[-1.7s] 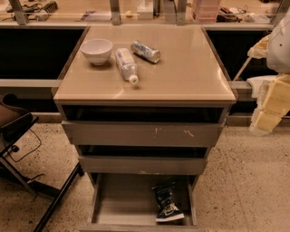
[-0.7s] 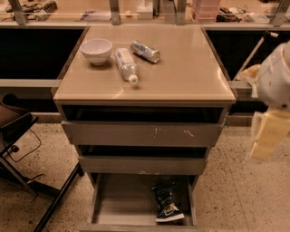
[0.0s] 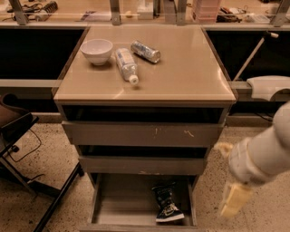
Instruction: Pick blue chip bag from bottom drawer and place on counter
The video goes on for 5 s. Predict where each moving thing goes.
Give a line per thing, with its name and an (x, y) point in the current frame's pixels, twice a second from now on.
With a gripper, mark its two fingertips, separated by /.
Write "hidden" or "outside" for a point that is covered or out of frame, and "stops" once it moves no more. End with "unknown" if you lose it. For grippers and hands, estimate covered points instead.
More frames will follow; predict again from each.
robot gripper: (225, 216)/(215, 146) (214, 224)/(210, 185) (203, 230)/(204, 223) (196, 230)/(200, 227) (187, 230)/(194, 219) (176, 230)/(186, 208) (167, 230)/(183, 196) (165, 230)/(182, 196) (165, 224)/(186, 191) (166, 214)/(190, 186) (162, 211)/(187, 186)

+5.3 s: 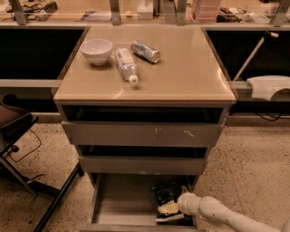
blue chip bag: (167, 203) (167, 203) (167, 203) (167, 202) (166, 202) (167, 201) (169, 199) (186, 195) (196, 193) (203, 193) (207, 190)
robot gripper: (158, 209)/(183, 187) (156, 206)/(181, 187) (155, 208)/(180, 188) (158, 206)/(176, 191) (160, 204)/(172, 194) (163, 202)/(170, 196) (167, 200)/(173, 195) (185, 193)/(190, 191) (195, 192)/(201, 189) (201, 192)/(207, 188) (205, 189)/(210, 186)

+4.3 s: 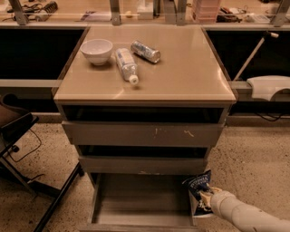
blue chip bag: (201, 193) (205, 191) (209, 188) (214, 178) (218, 150) (221, 130) (217, 118) (213, 116) (209, 110) (210, 96) (205, 71)
robot gripper: (200, 193)/(206, 189) (203, 190)/(209, 187) (207, 187)/(213, 184) (211, 175)/(216, 172) (214, 147)/(220, 144) (216, 126)/(221, 123) (211, 115)/(216, 111) (205, 113)/(210, 109) (201, 106)/(206, 101) (202, 93)/(207, 89) (197, 68)/(203, 64)

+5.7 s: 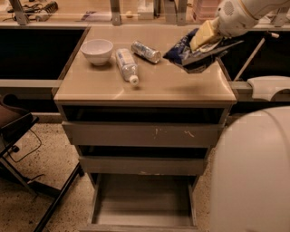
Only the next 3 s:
blue chip bag: (198, 50) (192, 37) (188, 28) (194, 52) (197, 65) stops
robot gripper: (191, 47)/(197, 44) (187, 33)/(193, 30) (184, 25)/(189, 23) (190, 49)/(195, 45) (192, 63)/(198, 59) stops

